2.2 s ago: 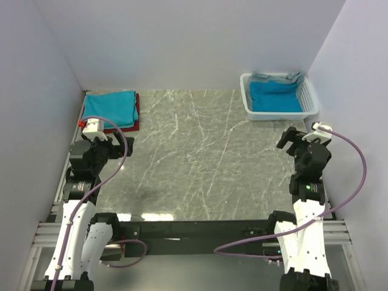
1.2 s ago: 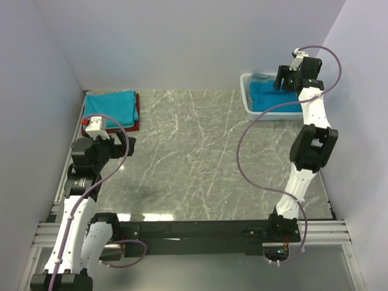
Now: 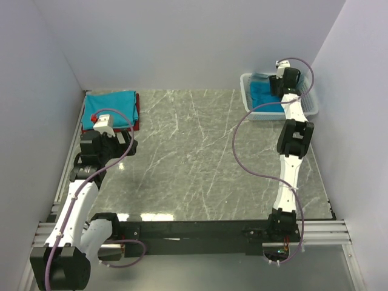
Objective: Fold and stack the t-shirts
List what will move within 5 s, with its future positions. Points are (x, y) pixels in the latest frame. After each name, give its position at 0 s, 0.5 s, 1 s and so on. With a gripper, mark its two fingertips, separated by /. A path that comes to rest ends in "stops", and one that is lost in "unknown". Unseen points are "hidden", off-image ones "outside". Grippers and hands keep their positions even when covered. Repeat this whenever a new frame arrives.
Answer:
bright blue t-shirt: (275, 97) (274, 97) (270, 93) (248, 103) (214, 154) (195, 210) (195, 210) (202, 182) (224, 154) (228, 144) (197, 141)
robot's left gripper: (117, 144)/(136, 142) (117, 145)/(136, 143) (117, 143)/(136, 141) (115, 139)/(135, 140) (114, 138)/(134, 139) (136, 144)/(151, 147) (124, 139)/(142, 141) (128, 139)/(144, 143) stops
robot's right gripper: (274, 90)/(286, 88) (280, 86)/(280, 86) (272, 72)/(272, 72) (267, 50)/(267, 50) (239, 85)/(255, 77) (218, 178)/(218, 165) (211, 218)/(205, 211) (209, 206)/(209, 206) (233, 88)/(233, 88) (213, 106)/(213, 106) (217, 127)/(226, 120)

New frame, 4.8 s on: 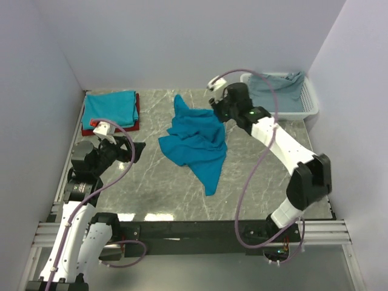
bright blue t-shirt: (197, 141) (197, 141) (197, 141) (197, 141) (212, 141) (231, 149) (232, 149) (232, 149) (231, 150) (230, 150) (227, 147)
robot's left gripper: (128, 138)/(144, 143) (133, 141)/(149, 144) (123, 138)/(141, 141) (128, 140)/(145, 142) (136, 140)/(151, 141) (169, 121)/(182, 121) (187, 134)/(197, 137) (186, 132)/(193, 135) (192, 133)/(192, 133) (192, 123)/(192, 123) (186, 125)/(186, 125)
robot's right gripper: (215, 113)/(219, 110) (203, 158)/(206, 148) (187, 164)/(189, 155) (190, 169)/(190, 169) (262, 168)/(262, 168) (270, 161)/(275, 155) (239, 169)/(242, 164) (240, 173)/(243, 168) (237, 180)/(240, 172) (238, 186)/(240, 179) (242, 180)/(242, 180)

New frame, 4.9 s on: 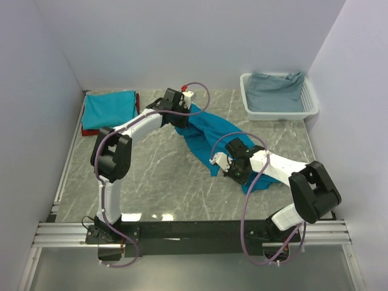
bright blue t-shirt: (229, 149) (209, 129) (192, 138) (192, 152) (197, 168) (202, 181) (202, 181) (208, 180) (214, 180) stops
robot's left gripper: (188, 126)/(188, 126) (160, 85)/(160, 85) (82, 71)/(82, 71) (140, 96)/(140, 96) (148, 101)/(162, 99) (143, 120)/(156, 120) (152, 160)/(159, 159) (147, 136)/(158, 136) (155, 118)/(164, 117) (163, 120)/(171, 119) (169, 118)/(173, 118)
robot's right gripper: (240, 182)/(240, 182) (260, 111)/(260, 111) (338, 108)/(338, 108) (281, 114)/(281, 114) (248, 115)/(260, 109) (248, 147)/(256, 139) (254, 168)/(256, 167) (263, 166)/(263, 165) (273, 169)/(277, 166) (261, 157)/(267, 152) (258, 155)/(264, 150)

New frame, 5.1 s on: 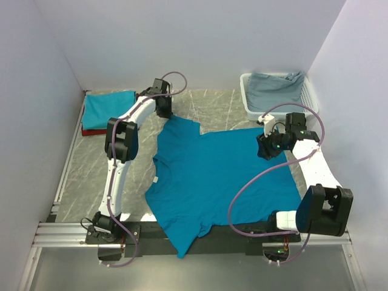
bright blue t-shirt: (215, 179) (212, 179) (205, 178) (198, 178) (197, 178) (197, 178) (197, 178) (197, 178) (197, 178) (197, 176) (194, 174)
robot's left gripper: (170, 118)/(172, 118) (159, 124)/(159, 124) (137, 124)/(137, 124) (116, 150)/(116, 150) (113, 148)/(113, 148) (113, 144)/(113, 144) (114, 144)/(114, 144) (114, 144)/(114, 144) (115, 144)/(115, 144) (114, 141)/(114, 141) (112, 137)/(112, 137)
robot's right gripper: (258, 155)/(264, 150) (259, 154)/(266, 149) (261, 156)/(266, 153) (236, 127)/(241, 123) (221, 112)/(227, 110) (223, 110)/(230, 106) (221, 115)/(226, 110) (223, 115)/(224, 113) (225, 118)/(225, 118) (227, 104)/(227, 104) (231, 115)/(231, 115)

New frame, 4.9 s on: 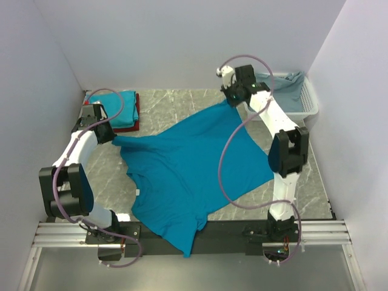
bright blue t-shirt: (195, 172) (191, 178) (190, 180) (190, 180) (190, 181) (190, 181) (190, 181) (190, 181) (182, 153) (179, 147) (186, 173)
robot's left gripper: (112, 138)/(112, 138) (113, 135)/(113, 135) (114, 138)/(114, 138) (115, 137)/(115, 137) (116, 138)/(116, 138) (116, 138)/(116, 138) (116, 138)/(116, 138) (116, 138)/(116, 138) (104, 109)/(104, 109) (30, 82)/(30, 82) (45, 83)/(45, 83)
robot's right gripper: (229, 103)/(229, 103) (235, 141)/(235, 141) (232, 151)/(232, 151) (230, 156)/(235, 152) (236, 153)/(241, 150) (236, 156)/(239, 154) (236, 157)/(237, 156) (242, 143)/(242, 143) (253, 100)/(253, 100) (367, 86)/(367, 86) (355, 86)/(355, 86)

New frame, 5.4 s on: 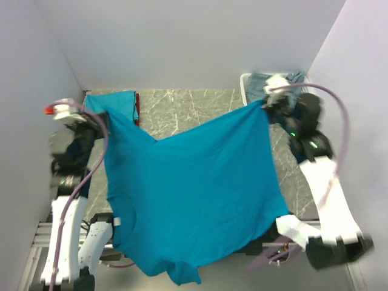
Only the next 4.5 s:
bright blue t-shirt: (191, 193) (184, 182) (181, 157) (180, 161) (180, 164) (181, 165) (181, 166) (181, 168) stops
robot's left gripper: (107, 112)/(107, 112) (124, 120)/(124, 120) (120, 100)/(120, 100) (121, 110)/(121, 110) (120, 119)/(120, 119) (121, 128)/(121, 128) (120, 129)/(120, 129) (121, 133)/(121, 133) (124, 139)/(124, 139) (125, 144)/(125, 144)
robot's right gripper: (264, 101)/(264, 101) (227, 110)/(227, 110) (227, 92)/(227, 92) (229, 106)/(229, 106) (237, 111)/(237, 111) (240, 101)/(240, 101) (238, 105)/(238, 105) (235, 112)/(235, 112) (236, 112)/(236, 112) (236, 116)/(236, 116)

